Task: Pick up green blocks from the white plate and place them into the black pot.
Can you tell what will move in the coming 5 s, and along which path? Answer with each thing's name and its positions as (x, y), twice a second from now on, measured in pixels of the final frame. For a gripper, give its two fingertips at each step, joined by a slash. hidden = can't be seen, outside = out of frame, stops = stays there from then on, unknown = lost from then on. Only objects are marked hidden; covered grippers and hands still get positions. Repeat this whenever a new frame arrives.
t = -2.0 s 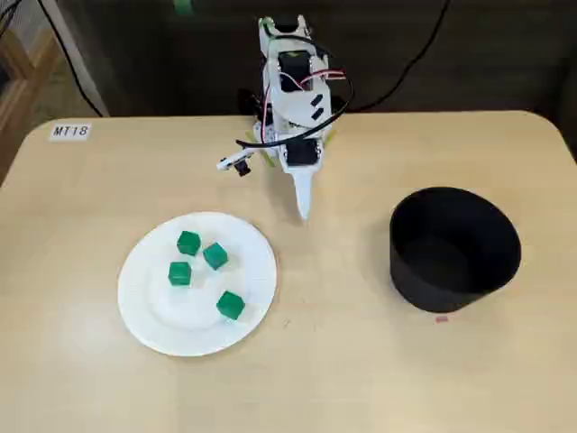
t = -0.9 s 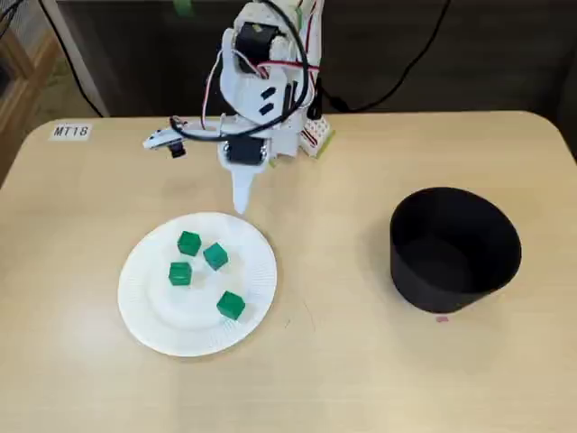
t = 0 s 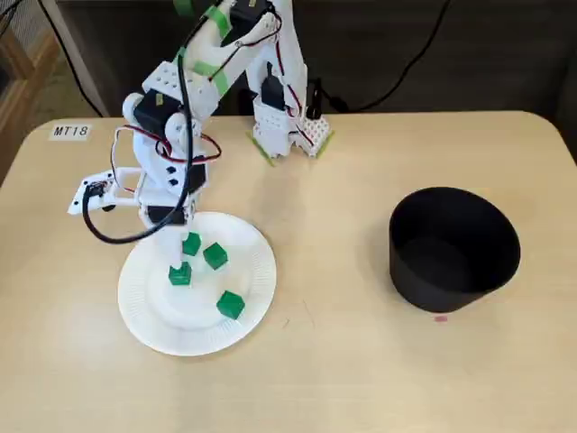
green block: (180, 273) (180, 273) (180, 273) (179, 269) (205, 240) (377, 212) (449, 238) (449, 266) (447, 271) stops
gripper: (182, 242)/(177, 267) (180, 250)/(171, 284) (181, 259)/(173, 289) (182, 274)/(179, 285) (217, 223)/(214, 229) (441, 192)/(451, 190) (451, 225)/(464, 225) (437, 222)/(453, 224) (215, 198)/(215, 198) (203, 202)/(193, 213) (202, 212)/(183, 240)

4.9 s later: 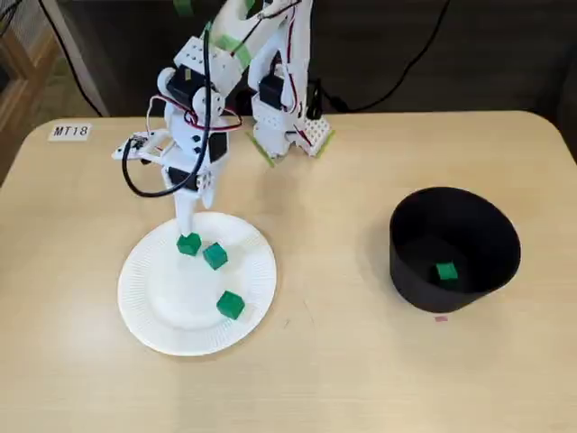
green block: (188, 243) (189, 243) (183, 246) (218, 242) (419, 211) (460, 227) (444, 258) stops
gripper: (204, 209)/(186, 235) (198, 226)/(179, 256) (193, 248)/(187, 258) (192, 255)/(184, 262) (444, 209)/(452, 206) (472, 224)/(484, 222) (455, 225)/(490, 222) (327, 228)/(327, 228) (240, 216)/(240, 216) (232, 214)/(208, 232) (221, 232)/(196, 259)

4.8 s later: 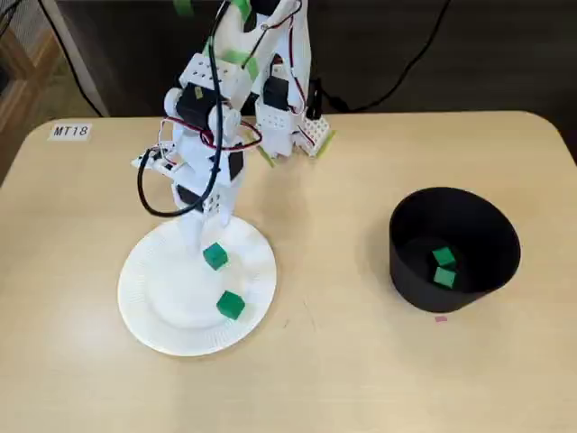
green block: (444, 278) (444, 278) (444, 278) (444, 278) (448, 279) (454, 281) stops
green block: (215, 255) (215, 256) (209, 266) (211, 242) (268, 234) (347, 245) (423, 255) stops
gripper: (220, 228)/(195, 254) (221, 239)/(197, 267) (217, 269)/(208, 278) (178, 269)/(165, 273) (463, 187)/(468, 179) (478, 211)/(486, 207) (457, 216)/(469, 211) (285, 224)/(285, 224) (254, 258)/(250, 262) (241, 279)/(221, 301) (230, 300)/(210, 322)

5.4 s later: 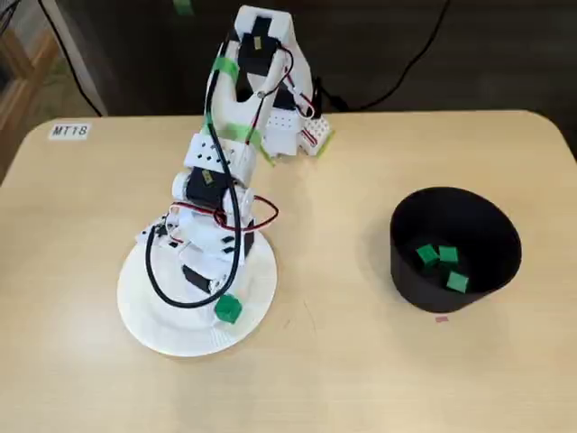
green block: (448, 255) (448, 255) (448, 255) (448, 255) (448, 255) (448, 255) (448, 255) (448, 255) (453, 256) (462, 257) (462, 257)
green block: (228, 309) (228, 309) (228, 309) (230, 307) (227, 305) (202, 305) (427, 237) (478, 232) (456, 238) (444, 243) (444, 243)
gripper: (227, 303)/(212, 320) (228, 290)/(206, 314) (229, 288)/(205, 317) (236, 293)/(216, 320) (235, 298)/(227, 309) (209, 301)/(199, 310) (449, 231)/(456, 226) (474, 227)/(487, 225) (465, 201)/(535, 172) (366, 126)/(366, 126) (303, 221)/(303, 221)

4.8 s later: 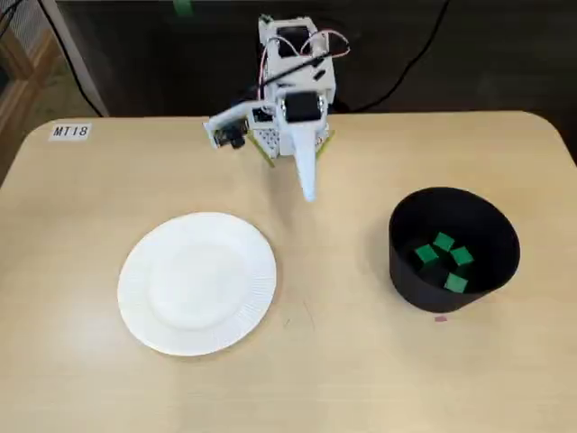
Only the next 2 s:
gripper: (311, 194)/(311, 194) (294, 226)/(294, 226) stops

